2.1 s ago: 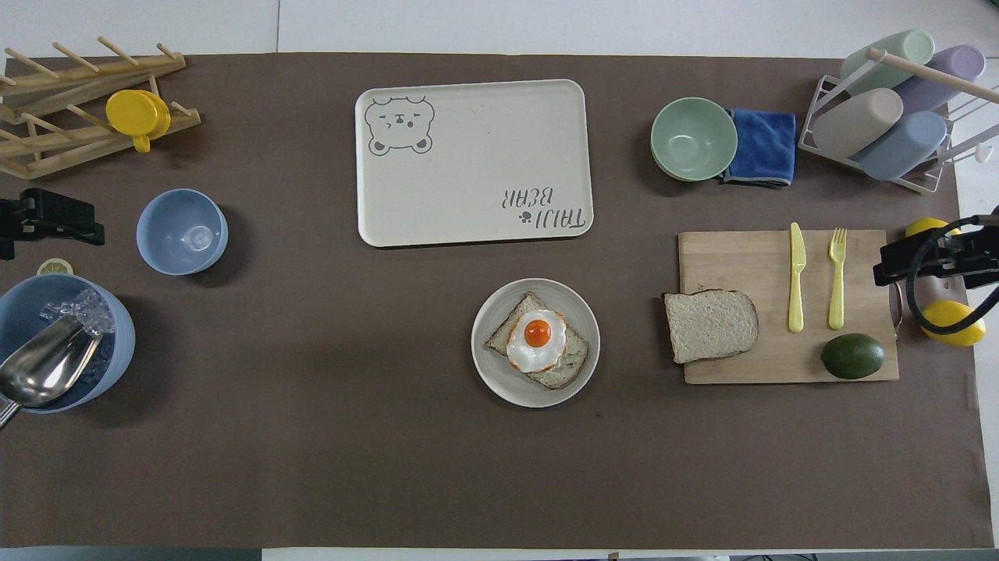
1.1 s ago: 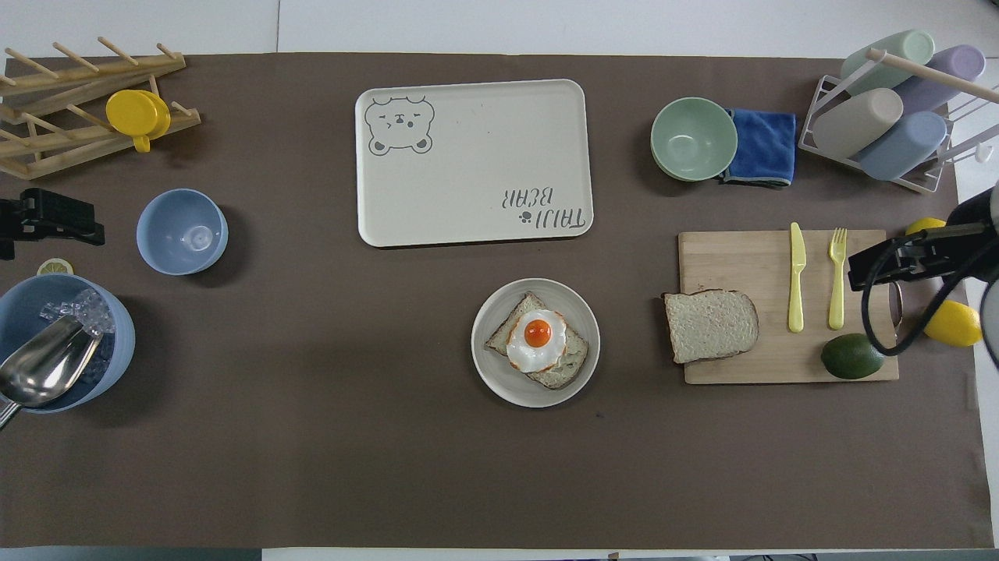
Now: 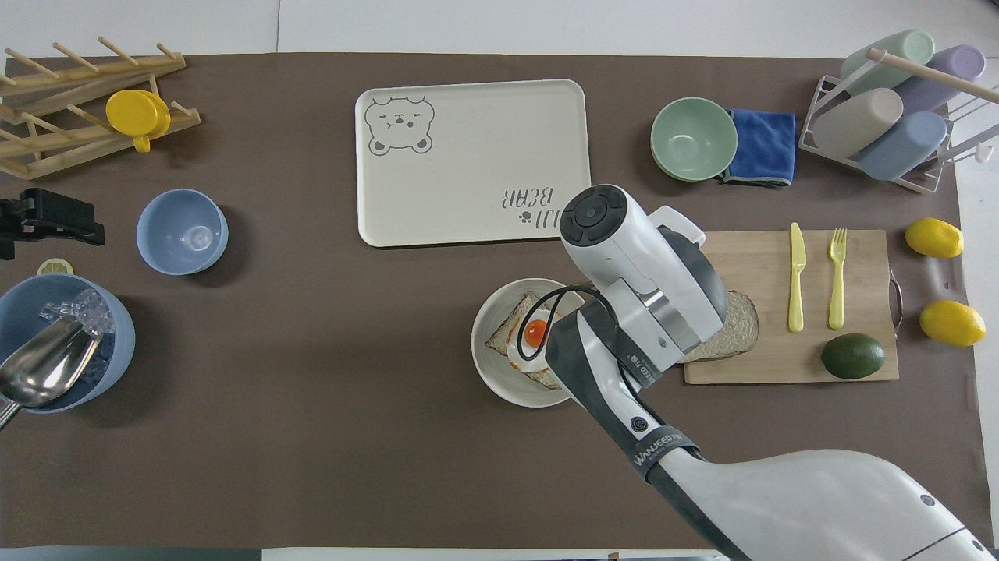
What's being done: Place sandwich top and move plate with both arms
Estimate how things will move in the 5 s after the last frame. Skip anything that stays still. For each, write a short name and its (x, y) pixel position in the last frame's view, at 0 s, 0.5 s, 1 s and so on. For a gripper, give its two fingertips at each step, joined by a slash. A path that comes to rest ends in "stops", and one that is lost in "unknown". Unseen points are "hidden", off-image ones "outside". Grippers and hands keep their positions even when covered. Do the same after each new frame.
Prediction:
robot's left gripper: (93, 234)/(8, 248) (93, 234)/(8, 248) (93, 234)/(8, 248) (93, 234)/(8, 248) (93, 234)/(8, 248) (93, 234)/(8, 248) (94, 234)/(10, 248) (95, 234)/(11, 248) (101, 238)/(17, 253) (105, 249)/(21, 263) (120, 260)/(39, 273)
robot's right gripper: (693, 313)/(634, 315) (696, 327)/(648, 327) (691, 332)/(652, 332) (703, 333)/(664, 333) (692, 334)/(681, 335) (648, 327)/(641, 328) (576, 330)/(569, 330) (546, 329)/(540, 329) (531, 335)/(524, 334) (533, 343)/(508, 339) (550, 326)/(499, 316)

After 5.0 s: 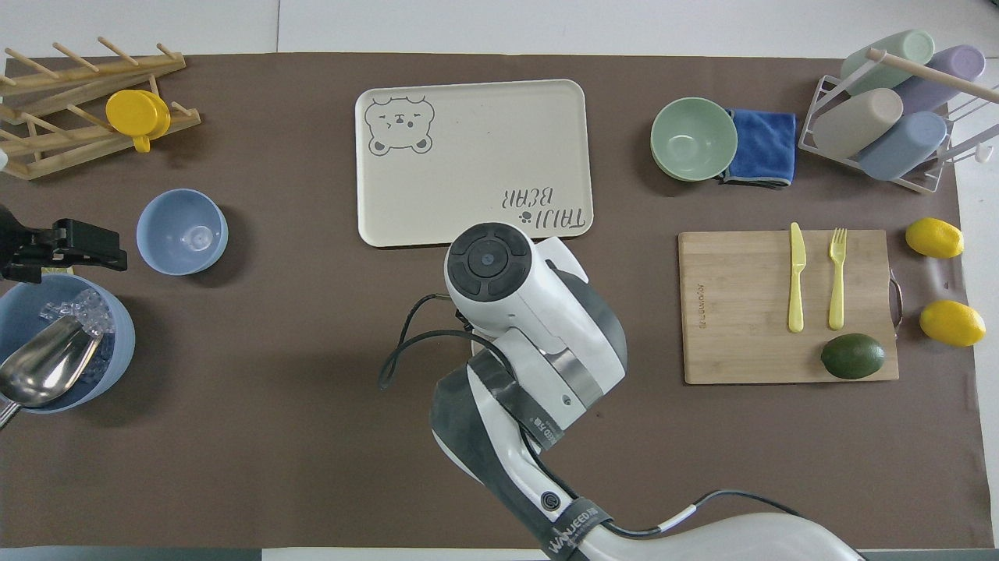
plain bread slice: hidden (548, 332) (548, 332) (548, 332) (548, 332) (548, 332) (548, 332) (548, 332) (548, 331) (548, 328) (540, 308)
round white plate: (535, 343) (535, 343) (535, 343) (535, 343) (535, 343) (535, 343) (535, 343) (535, 343) (535, 342) (535, 339) (529, 320)
bread slice with fried egg: hidden (537, 340) (537, 340) (537, 340) (537, 340) (537, 340) (537, 340) (537, 340) (537, 339) (537, 336) (531, 317)
robot's left gripper: (117, 259)/(36, 273) (205, 261)/(138, 272) (356, 254)/(298, 265) (455, 281)/(401, 289) (471, 310)/(417, 311) (474, 323)/(423, 323) (481, 330)/(442, 331) (488, 333)/(457, 334) (482, 335)/(471, 336) (480, 336)/(478, 336) (473, 322)/(471, 322)
robot's right gripper: (543, 332)/(495, 323) (668, 282)/(602, 264) (837, 286)/(761, 271) (905, 297)/(827, 283) (912, 279)/(835, 274) (936, 279)/(859, 274) (963, 266)/(884, 264) stops

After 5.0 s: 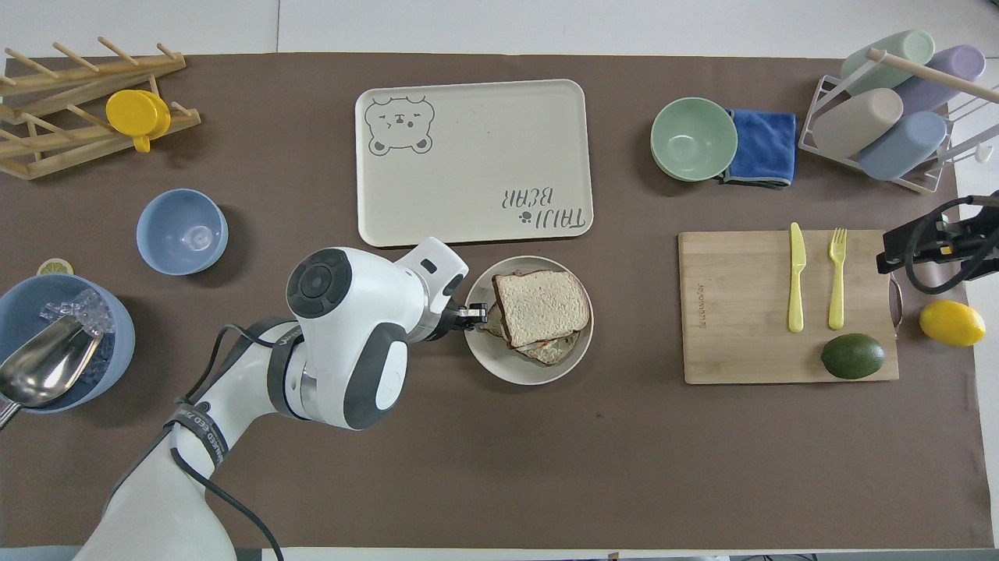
plain bread slice: (540, 307) (495, 216) (461, 150) (467, 132) (483, 152) stops
round white plate: (529, 319) (488, 235) (458, 169) (462, 151) (475, 169) stops
bread slice with fried egg: (531, 316) (491, 230) (460, 164) (465, 146) (478, 165) stops
robot's left gripper: (472, 320)/(470, 321) (425, 244)/(423, 245) (395, 177)/(393, 178) (403, 158)/(401, 159) (421, 177)/(419, 178) (432, 174)/(405, 181) (411, 148)/(362, 164) (272, 150)/(211, 166) (155, 202)/(77, 213) (143, 273)/(60, 279) (149, 256)/(69, 264)

